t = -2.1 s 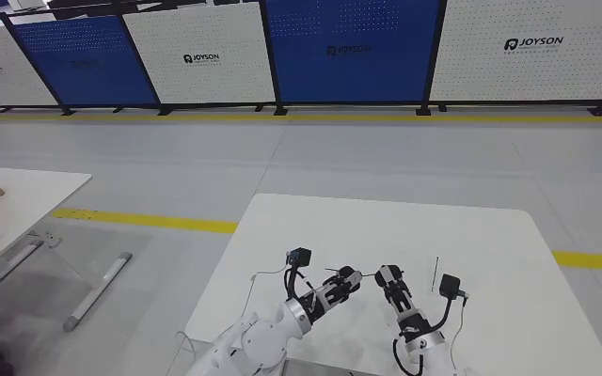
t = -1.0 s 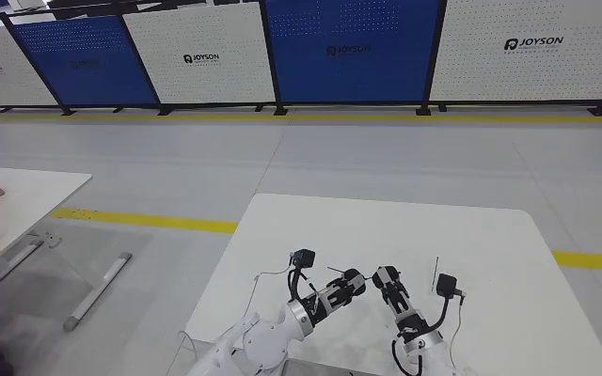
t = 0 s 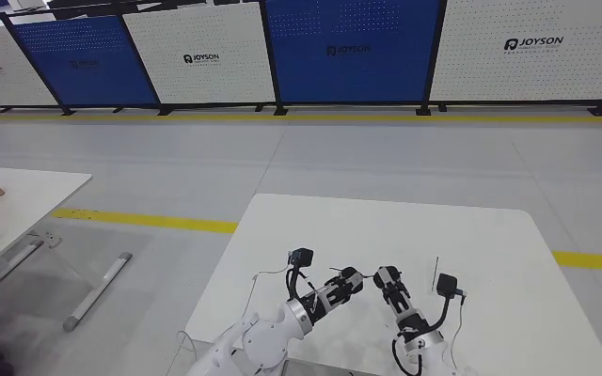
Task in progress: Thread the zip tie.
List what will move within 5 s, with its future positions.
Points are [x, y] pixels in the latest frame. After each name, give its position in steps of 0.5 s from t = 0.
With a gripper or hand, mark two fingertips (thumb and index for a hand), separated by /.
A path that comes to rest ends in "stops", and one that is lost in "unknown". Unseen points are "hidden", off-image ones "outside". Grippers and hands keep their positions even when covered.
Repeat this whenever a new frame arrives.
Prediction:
black zip tie: [349, 273] [352, 274] [350, 276] [352, 275] [353, 274] [352, 272] [351, 264] [349, 261] stops
black zip tie: [382, 275] [380, 276] [383, 276] [385, 276] [384, 277] [384, 274] [385, 265] [383, 259] stops
robot's left gripper: [363, 272]/[364, 272] [366, 275]/[367, 276] [356, 273]/[370, 273] [359, 272]/[364, 272] [362, 272]/[362, 272] [362, 270]/[362, 270] [360, 261]/[360, 261] [354, 251]/[354, 251] stops
robot's right gripper: [379, 267]/[379, 267] [378, 268]/[378, 268] [381, 268]/[381, 269] [383, 268]/[383, 268] [382, 268]/[382, 268] [380, 265]/[386, 274] [386, 270]/[394, 284] [385, 264]/[406, 282] [374, 273]/[406, 286] [373, 278]/[408, 282] [379, 285]/[416, 282]

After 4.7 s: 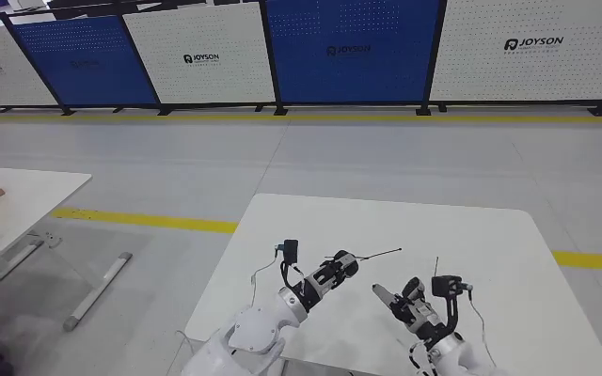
black zip tie: [346, 258] [350, 259] [355, 263] [358, 267] [362, 270] [364, 272] [363, 272] [364, 272] stops
black zip tie: [380, 254] [384, 256] [390, 260] [395, 265] [399, 269] [400, 271] [400, 271] [394, 270] [393, 270] [395, 270] [399, 269]
robot's left gripper: [355, 253]/[355, 253] [358, 255]/[358, 255] [364, 259]/[364, 258] [367, 261]/[367, 261] [373, 267]/[373, 267] stops
robot's right gripper: [374, 286]/[408, 282] [377, 280]/[417, 278] [364, 285]/[404, 279] [364, 277]/[384, 272] [365, 277]/[381, 272] [370, 274]/[380, 271] [366, 277]/[380, 272] [373, 273]/[381, 271] [377, 273]/[377, 273] stops

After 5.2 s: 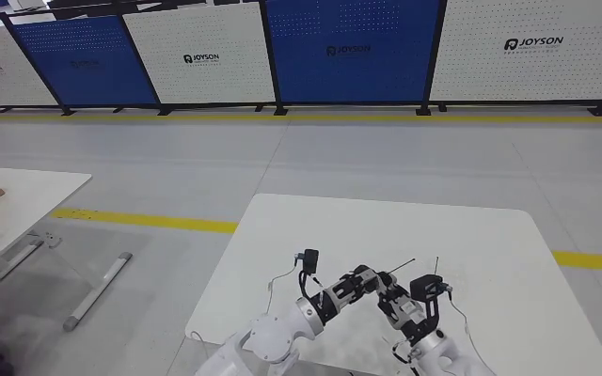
robot's left gripper: [376, 269]/[376, 268] [372, 265]/[372, 265] [370, 270]/[374, 265] [370, 269]/[375, 263] [368, 268]/[373, 261] [356, 273]/[366, 254] [361, 276]/[372, 259] [369, 264]/[370, 262] [370, 265]/[371, 263] [369, 264]/[369, 264] [366, 261]/[367, 261]
robot's right gripper: [373, 274]/[374, 274] [374, 274]/[374, 274] [376, 273]/[377, 273] [372, 274]/[373, 274] [376, 270]/[376, 270] [378, 269]/[379, 269] [379, 265]/[379, 265] [373, 267]/[373, 267] [370, 267]/[370, 267] [369, 268]/[370, 268] [361, 272]/[377, 268]

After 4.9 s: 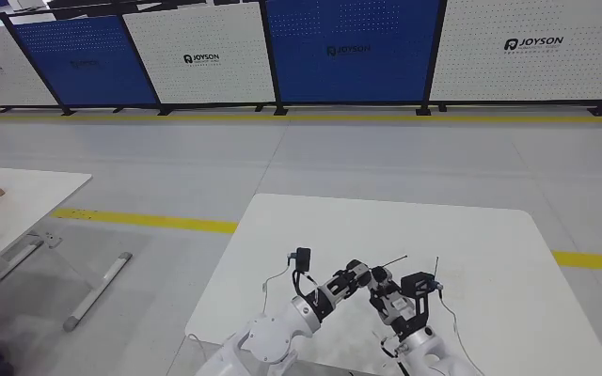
black zip tie: [388, 264] [384, 257] [381, 254] [382, 256] [385, 259] [387, 261] [388, 265] stops
robot's right gripper: [366, 270]/[371, 269] [364, 276]/[405, 272] [371, 272]/[418, 272] [367, 276]/[412, 271] [366, 272]/[385, 268] [365, 271]/[381, 266] [367, 268]/[376, 265] [368, 268]/[373, 266] [366, 269]/[375, 265] [371, 267]/[372, 267] [366, 270]/[366, 270]

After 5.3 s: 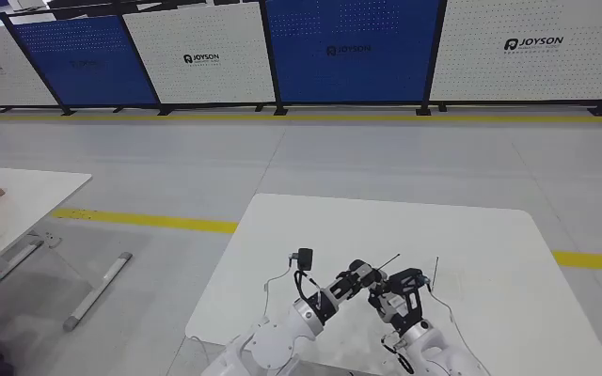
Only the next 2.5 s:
black zip tie: [360, 269] [366, 267] [372, 265] [378, 263] [383, 268] [386, 270]
black zip tie: [383, 266] [391, 265] [400, 264] [408, 262] [413, 262] [415, 262]
robot's left gripper: [371, 263]/[371, 262] [369, 261]/[369, 261] [367, 260]/[367, 260] [358, 255]/[358, 255] [339, 262]/[354, 244] [338, 264]/[354, 244]
robot's right gripper: [366, 271]/[366, 271] [366, 273]/[366, 272] [370, 271]/[371, 271] [396, 262]/[397, 261] stops

